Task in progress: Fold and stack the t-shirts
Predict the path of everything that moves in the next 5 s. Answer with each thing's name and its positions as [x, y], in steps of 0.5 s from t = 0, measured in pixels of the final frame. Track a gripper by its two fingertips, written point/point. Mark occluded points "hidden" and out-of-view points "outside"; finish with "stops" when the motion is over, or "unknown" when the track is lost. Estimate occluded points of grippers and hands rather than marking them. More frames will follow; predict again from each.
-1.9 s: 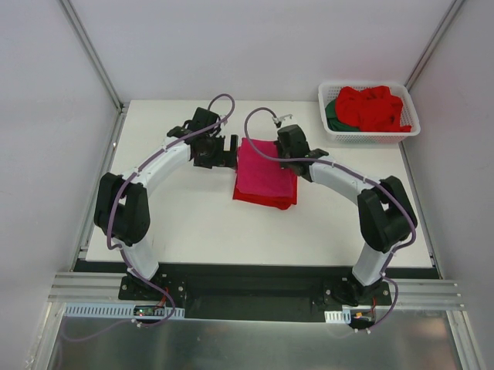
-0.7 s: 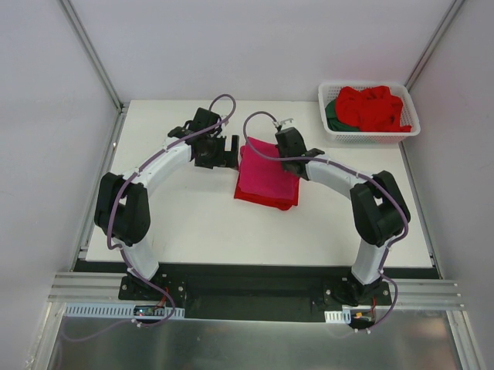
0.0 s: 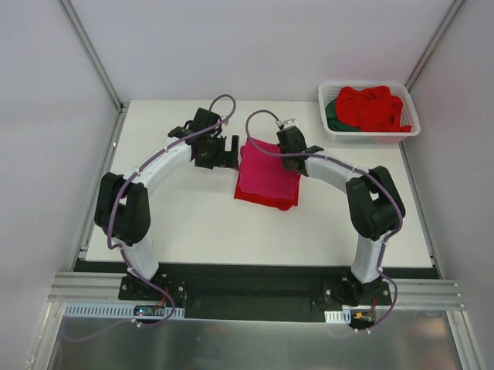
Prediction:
right gripper: [280, 146]/[285, 146] [279, 146]/[285, 146] [279, 145]/[285, 144] [279, 144]/[287, 143] [278, 143]/[288, 141] [278, 140]/[291, 138] [278, 139]/[293, 137] [279, 140]/[290, 138] [277, 142]/[286, 141] stops

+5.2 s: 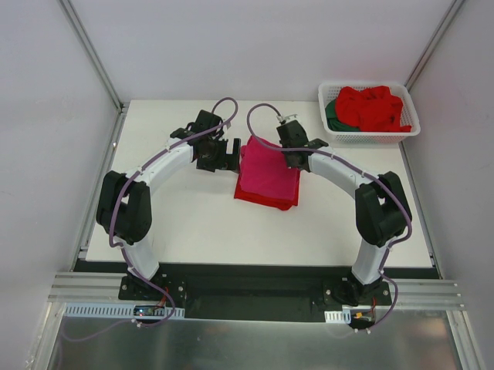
left gripper: [237, 139]/[224, 140] [237, 139]/[224, 140] [237, 140]/[224, 141] [238, 139]/[225, 140] [245, 131]/[232, 132] [256, 122]/[243, 122] [258, 124]/[245, 124] [261, 126]/[248, 126] [253, 108]/[240, 106] [241, 117]/[226, 116] [231, 140]/[215, 138]
right gripper: [283, 144]/[287, 143] [281, 145]/[298, 141] [280, 145]/[309, 139] [276, 144]/[312, 136] [273, 141]/[302, 135] [277, 142]/[296, 138] [278, 145]/[296, 141] [279, 147]/[296, 143] [271, 147]/[288, 143] [266, 147]/[274, 145] [274, 141]/[281, 140]

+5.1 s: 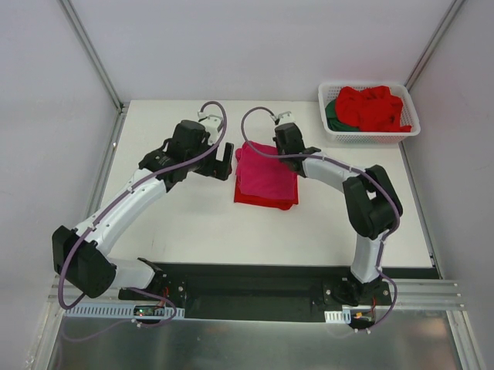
right gripper: [276, 140]/[283, 139] [275, 141]/[281, 139] [277, 138]/[295, 134] [277, 140]/[295, 136] [273, 146]/[279, 144] [274, 143]/[280, 142] [277, 144]/[282, 142] [275, 145]/[280, 143] [272, 146]/[278, 144] [271, 147]/[286, 143] [268, 156]/[293, 150]

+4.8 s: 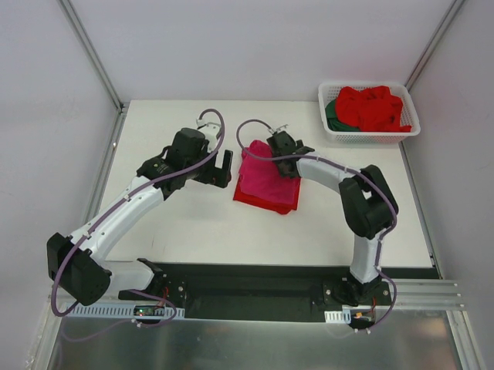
left gripper: [228, 150]/[213, 149] [222, 150]/[206, 149] [205, 149]/[189, 148] [195, 149]/[180, 150] [197, 151]/[182, 152] stops
right gripper: [271, 149]/[299, 141] [263, 169]/[281, 163] [252, 167]/[266, 163] [246, 165]/[259, 161] [248, 170]/[262, 166] [254, 177]/[267, 173] [249, 196]/[262, 189] [250, 204]/[262, 197] [259, 189]/[272, 185] [267, 169]/[281, 167] [263, 169]/[277, 168]

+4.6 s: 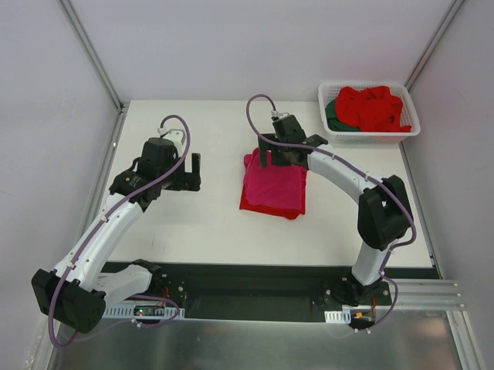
folded pink t-shirt: [275, 180] [275, 180] [275, 180] [275, 181] [275, 181] [291, 190] [306, 198] [318, 204] [337, 213] [341, 214] [341, 214]
folded red t-shirt: [274, 189] [274, 189] [274, 189] [274, 189] [274, 189] [292, 198] [307, 206] [319, 213] [338, 222] [342, 223] [342, 224]
right gripper: [264, 166]/[278, 165] [262, 169]/[276, 168] [261, 172]/[275, 172] [258, 175]/[272, 175] [256, 177]/[269, 178] [278, 186]/[292, 186] [299, 196]/[313, 194] [314, 205]/[328, 204] [332, 213]/[346, 212] [329, 208]/[343, 208] [317, 200]/[330, 199]

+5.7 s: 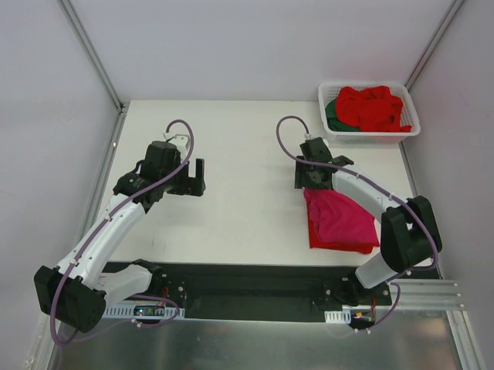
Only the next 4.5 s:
folded pink t-shirt: [341, 214] [341, 214] [341, 214] [340, 214] [340, 214] [341, 214] [342, 215] [345, 217] [355, 219] [360, 220]
folded red t-shirt: [342, 224] [342, 224] [342, 224] [342, 224] [342, 224] [342, 224] [343, 224] [345, 224] [355, 227] [360, 228]
left gripper: [200, 159]/[184, 159] [229, 156]/[214, 155] [259, 152]/[244, 151] [278, 170]/[266, 165] [289, 201]/[283, 191] [301, 227]/[300, 213] [318, 226]/[318, 212] [339, 231]/[339, 216] [352, 231]/[350, 216] [359, 232]/[357, 217]
right gripper: [298, 188]/[312, 188] [315, 200]/[329, 201] [332, 211]/[346, 214] [339, 217]/[354, 220] [340, 219]/[356, 222] [341, 221]/[357, 223] [340, 222]/[356, 224] [337, 223]/[354, 226] [342, 228]/[360, 230] [360, 220]/[378, 226]

